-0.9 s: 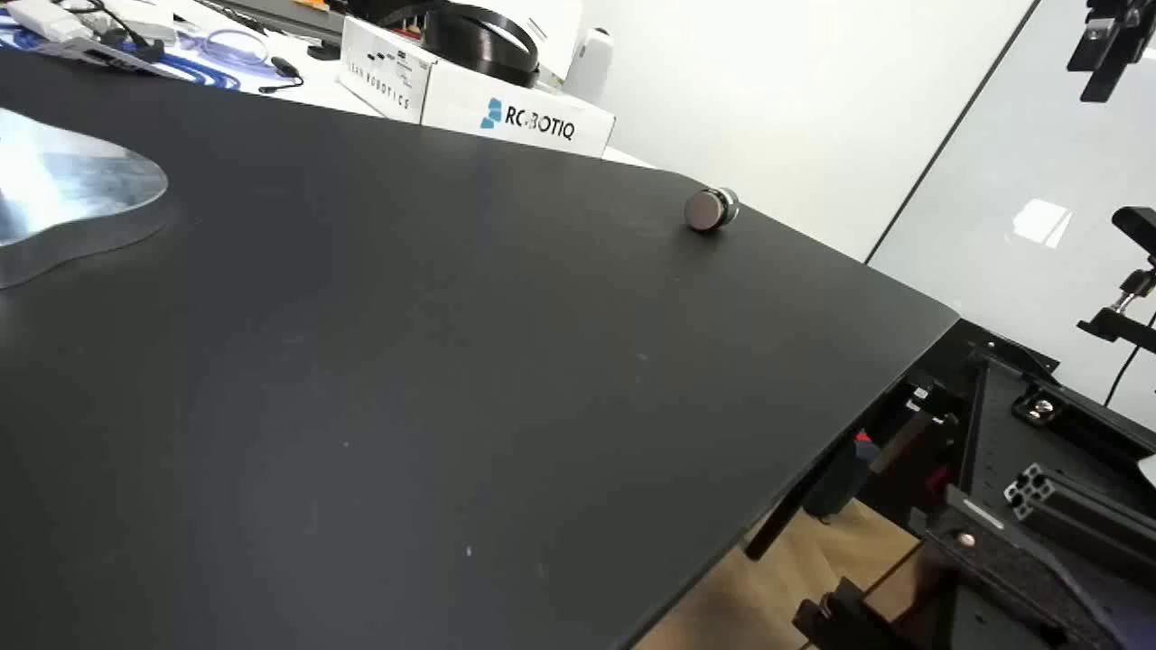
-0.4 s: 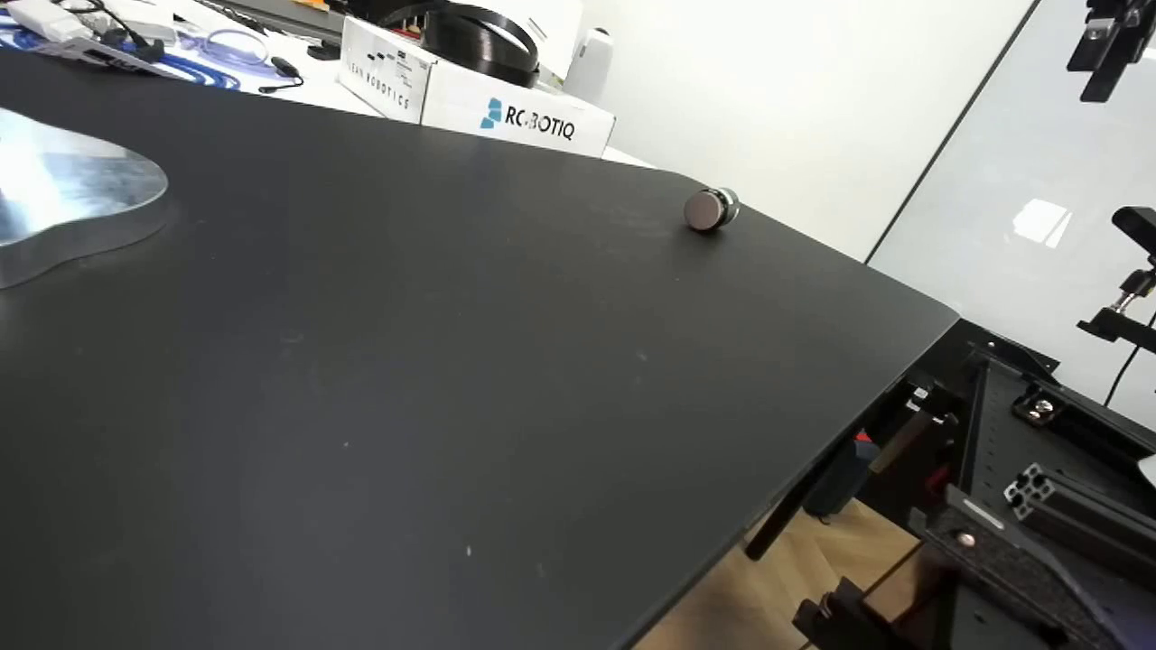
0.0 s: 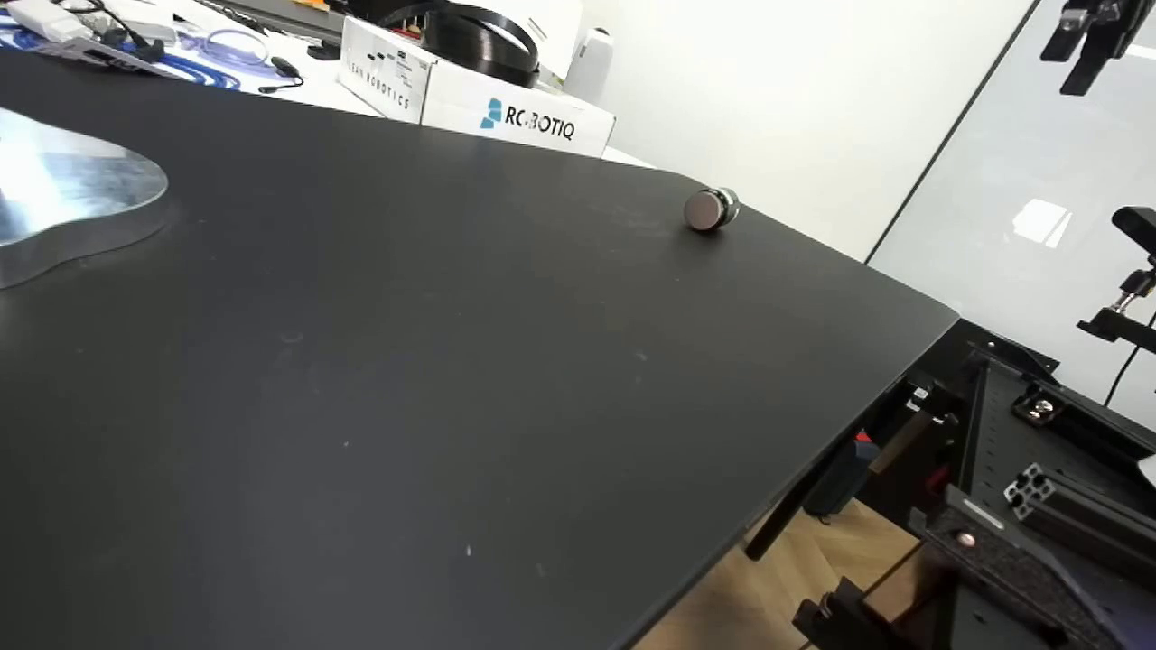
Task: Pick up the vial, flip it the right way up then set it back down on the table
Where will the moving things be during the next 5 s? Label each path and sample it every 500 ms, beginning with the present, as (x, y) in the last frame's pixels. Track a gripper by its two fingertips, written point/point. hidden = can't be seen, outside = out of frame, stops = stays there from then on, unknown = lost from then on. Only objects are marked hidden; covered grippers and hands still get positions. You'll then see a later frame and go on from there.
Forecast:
dark green vial with brown cap: (712, 209) (712, 209) (712, 209) (712, 209) (712, 209) (712, 209) (712, 209) (712, 209) (715, 211) (712, 210) (740, 161)
gripper: (1072, 93)/(1056, 62) (957, 73)/(913, 34) (849, 76)/(796, 44) (801, 99)/(751, 75) (778, 148)/(727, 129) (764, 175)/(714, 155) (758, 195)/(708, 174) (750, 210)/(701, 189) (745, 220)/(696, 200) (732, 224)/(694, 209) (752, 177)/(708, 157)

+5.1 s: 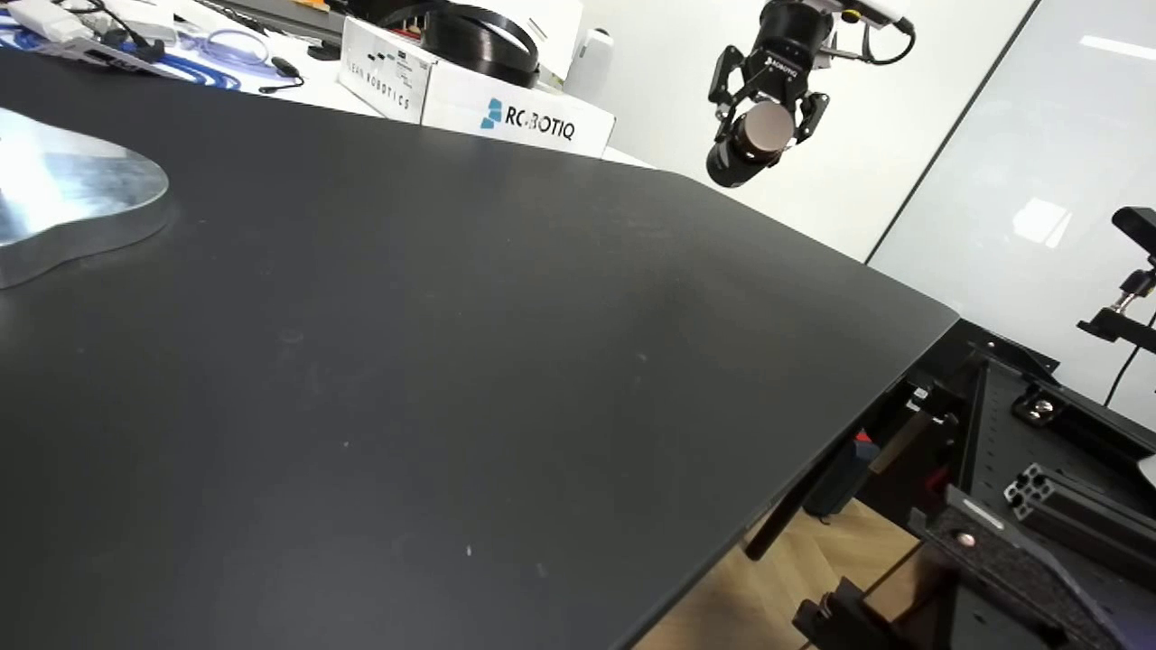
dark green vial with brown cap: (750, 144) (808, 149) (801, 161) (776, 174) (755, 186) (755, 187) (755, 191) (754, 202) (752, 210) stops
gripper: (769, 164)/(723, 141) (836, 163)/(786, 137) (828, 188)/(775, 164) (787, 201)/(737, 179) (777, 199)/(728, 178) (777, 199)/(728, 178) (781, 203)/(732, 180) (784, 213)/(735, 189) (772, 228)/(725, 204) (771, 231)/(716, 204) (792, 198)/(728, 164)

